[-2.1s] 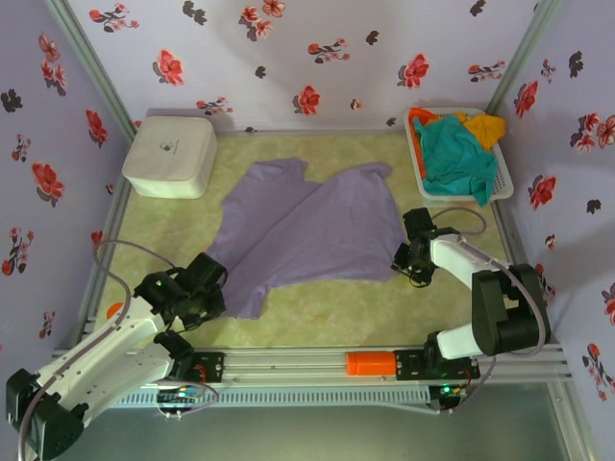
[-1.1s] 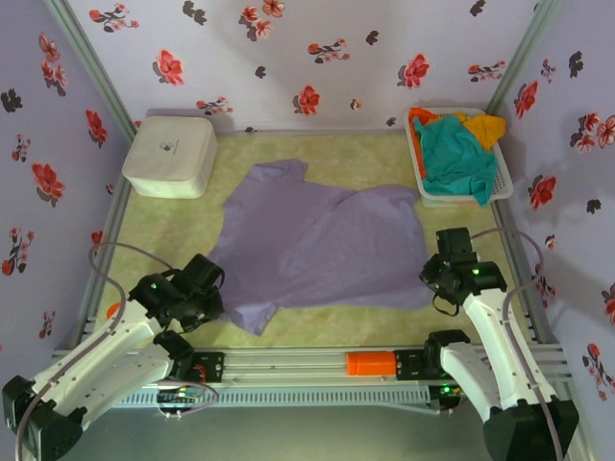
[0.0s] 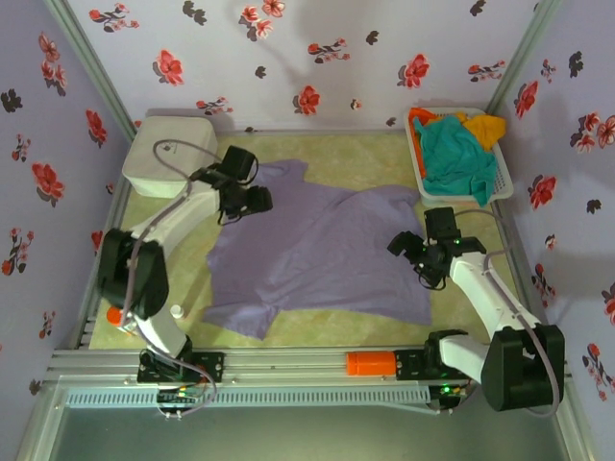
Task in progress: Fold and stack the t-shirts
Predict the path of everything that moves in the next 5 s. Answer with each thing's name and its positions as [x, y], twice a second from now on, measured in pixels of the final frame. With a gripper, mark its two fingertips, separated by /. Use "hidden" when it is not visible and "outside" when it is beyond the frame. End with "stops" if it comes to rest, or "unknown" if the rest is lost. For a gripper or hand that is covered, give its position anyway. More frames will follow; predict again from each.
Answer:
purple t-shirt: [312, 251] [312, 251] [307, 242] [306, 240] stops
robot's left gripper: [245, 211]/[266, 206] [273, 195]/[290, 190] [254, 181]/[269, 175] [247, 184]/[263, 177] [224, 239]/[241, 232] [198, 299]/[216, 291] [198, 317]/[216, 310] [204, 320]/[221, 314] [206, 320]/[222, 313] [210, 312]/[224, 306] [206, 308]/[222, 302]
robot's right gripper: [395, 250]/[420, 271] [394, 253]/[420, 275] [400, 262]/[426, 285] [408, 278]/[433, 301] [410, 296]/[427, 315] [405, 298]/[418, 310] [417, 293]/[417, 293] [420, 287]/[420, 287] stops

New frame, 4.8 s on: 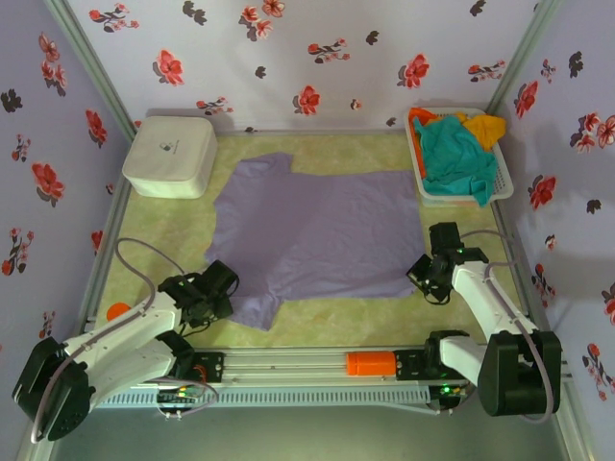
purple t-shirt: [309, 237] [309, 237] [310, 237] [310, 232] [304, 210] [295, 234] [301, 278] [309, 279] [311, 260] [310, 265] [310, 272]
robot's left gripper: [205, 314]/[222, 307] [210, 307]/[222, 302] [213, 307]/[220, 304] [230, 264]/[230, 264] [193, 166]/[193, 166] [132, 176]/[132, 176] [148, 183]/[148, 183] [198, 186]/[198, 186] [224, 168]/[224, 168] [220, 199]/[220, 199] [213, 235]/[213, 235]
robot's right gripper: [417, 284]/[417, 284] [417, 285]/[417, 285] [417, 285]/[417, 285] [417, 253]/[417, 253] [434, 172]/[434, 172] [456, 164]/[456, 164] [439, 181]/[439, 181] [401, 201]/[401, 201] [402, 184]/[402, 184] [401, 213]/[401, 213] [406, 228]/[406, 228]

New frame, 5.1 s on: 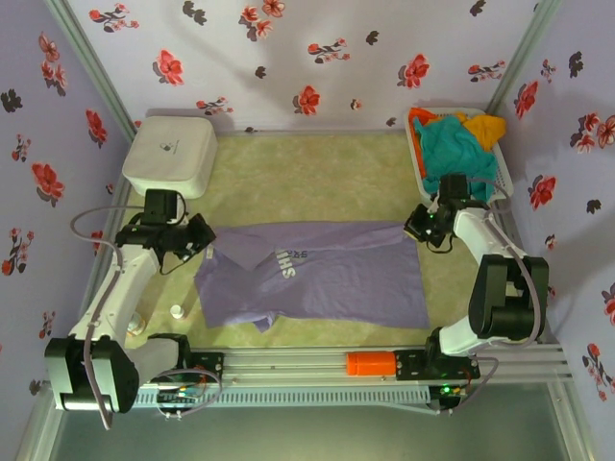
purple t-shirt: [310, 273] [310, 274] [310, 274] [310, 274] [312, 258] [312, 248] stops
robot's left gripper: [212, 237]/[212, 237] [214, 259]/[214, 259] [199, 266]/[212, 256] [225, 251]/[238, 242] [238, 235]/[250, 227] [233, 223]/[246, 215] [216, 271]/[229, 262] [210, 305]/[224, 293] [215, 292]/[227, 282] [221, 289]/[223, 287] [226, 261]/[226, 261]
robot's right gripper: [408, 231]/[408, 231] [411, 244]/[411, 244] [408, 241]/[423, 253] [386, 233]/[404, 242] [380, 219]/[396, 228] [377, 208]/[395, 218] [386, 224]/[409, 236] [392, 260]/[414, 272] stops

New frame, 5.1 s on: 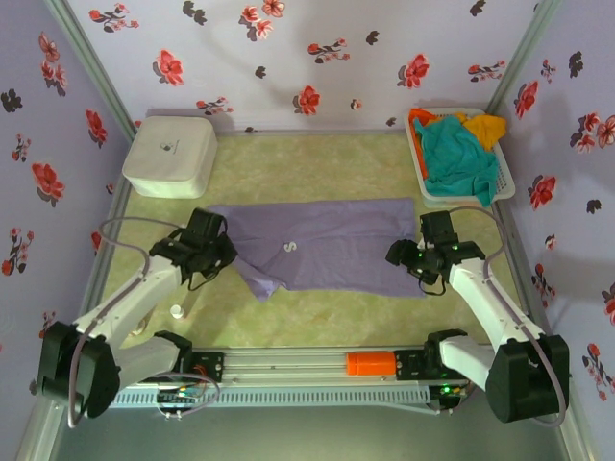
purple t-shirt: [315, 247] [317, 246] [317, 246] [317, 246] [317, 246] [317, 246] [316, 246] [312, 249] [307, 253] stops
robot's left gripper: [229, 255]/[229, 255] [250, 242]/[253, 240] [236, 238]/[248, 232] [218, 273]/[229, 266] [223, 263]/[234, 257] [226, 264]/[232, 260] [225, 262]/[225, 262] [222, 285]/[222, 285] [212, 312]/[212, 312] stops
robot's right gripper: [392, 258]/[413, 270] [392, 258]/[413, 270] [393, 257]/[413, 269] [392, 258]/[412, 269] [392, 257]/[412, 269] [392, 257]/[412, 269] [392, 257]/[412, 269] [398, 262]/[417, 275] [419, 275]/[433, 287] [410, 285]/[420, 294] [408, 286]/[419, 297]

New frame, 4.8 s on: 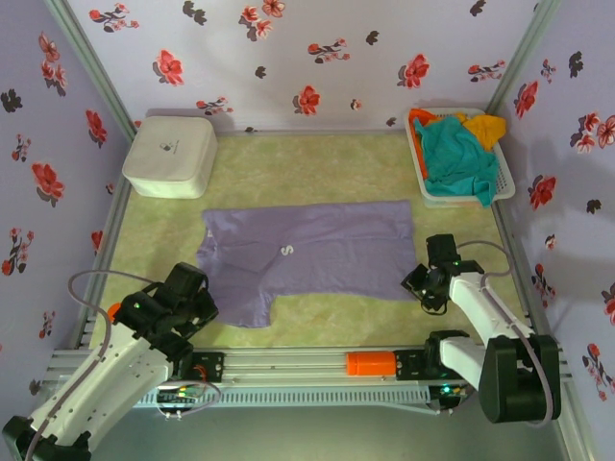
purple t-shirt: [305, 255] [305, 255] [305, 255] [305, 255] [305, 250] [307, 240] stops
robot's left gripper: [212, 313]/[212, 313] [212, 314]/[212, 314] [212, 314]/[213, 314] [213, 313]/[213, 312] [218, 289]/[219, 289] [211, 251]/[211, 251] [217, 231]/[217, 231] [220, 228]/[221, 228] [223, 226]/[223, 226] [222, 220]/[222, 220] [225, 217]/[234, 211]
robot's right gripper: [408, 287]/[418, 297] [409, 289]/[420, 300] [409, 294]/[418, 303] [413, 296]/[413, 296] [414, 274]/[414, 274] [412, 256]/[412, 256] [410, 240]/[410, 240] [403, 232]/[414, 242] [402, 228]/[417, 242] [401, 233]/[417, 247] [402, 241]/[419, 255]

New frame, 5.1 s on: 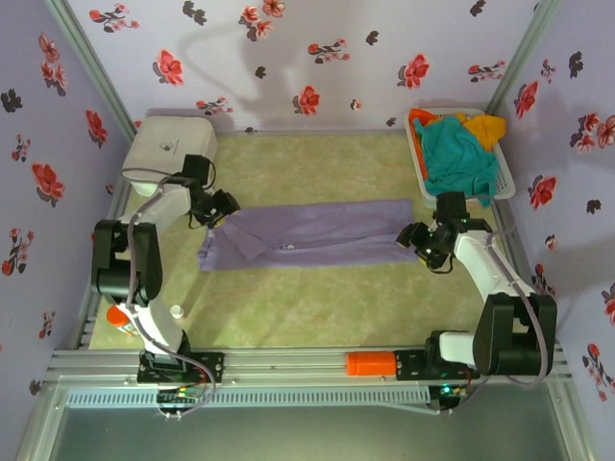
robot's left gripper: [224, 219]/[235, 211] [233, 257]/[245, 246] [241, 262]/[250, 251] [246, 255]/[253, 246] [250, 242]/[251, 242] [255, 214]/[255, 214] [257, 219]/[271, 214] [240, 243]/[254, 237] [226, 275]/[239, 268] [237, 269]/[250, 262] [251, 242]/[263, 237]
robot's right gripper: [402, 243]/[419, 256] [399, 243]/[416, 258] [399, 242]/[415, 257] [399, 242]/[415, 257] [399, 244]/[415, 259] [398, 251]/[415, 266] [398, 251]/[415, 265] [387, 229]/[406, 240] [375, 209]/[393, 215] [371, 213]/[386, 216] [374, 230]/[389, 233]

